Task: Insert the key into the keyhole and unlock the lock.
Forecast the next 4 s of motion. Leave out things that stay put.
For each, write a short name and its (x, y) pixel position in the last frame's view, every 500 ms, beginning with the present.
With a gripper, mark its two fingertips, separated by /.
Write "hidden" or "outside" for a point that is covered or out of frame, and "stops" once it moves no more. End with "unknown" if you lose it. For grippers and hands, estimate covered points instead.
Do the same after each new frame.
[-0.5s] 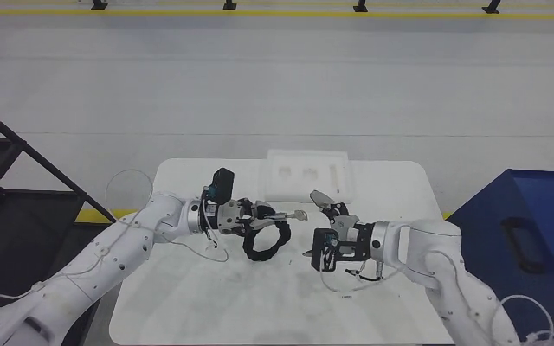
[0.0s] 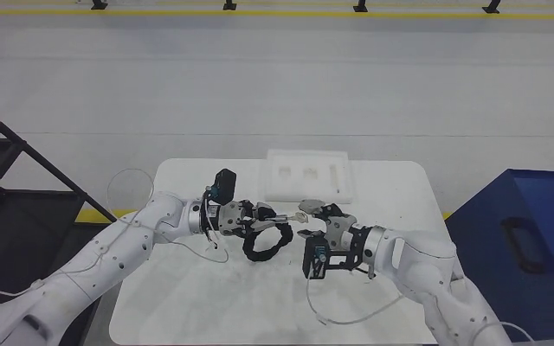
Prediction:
silver key: (299, 217) (297, 217) (296, 216) (292, 217) (282, 217) (275, 223) (272, 230) stops
robot's left gripper: (276, 217)/(276, 218) (276, 217)/(276, 219) (276, 218)/(276, 219) (270, 214)/(271, 216) (263, 214)/(263, 215) (254, 206)/(259, 229) (250, 153)/(259, 197) (247, 114)/(255, 162) (247, 106)/(254, 154)
robot's right gripper: (299, 236)/(303, 201) (295, 222)/(296, 217) (296, 219)/(296, 218) (296, 244)/(311, 191) (298, 246)/(316, 189) (297, 244)/(312, 193) (308, 224)/(318, 176) (322, 193)/(328, 141) (329, 179)/(336, 127)

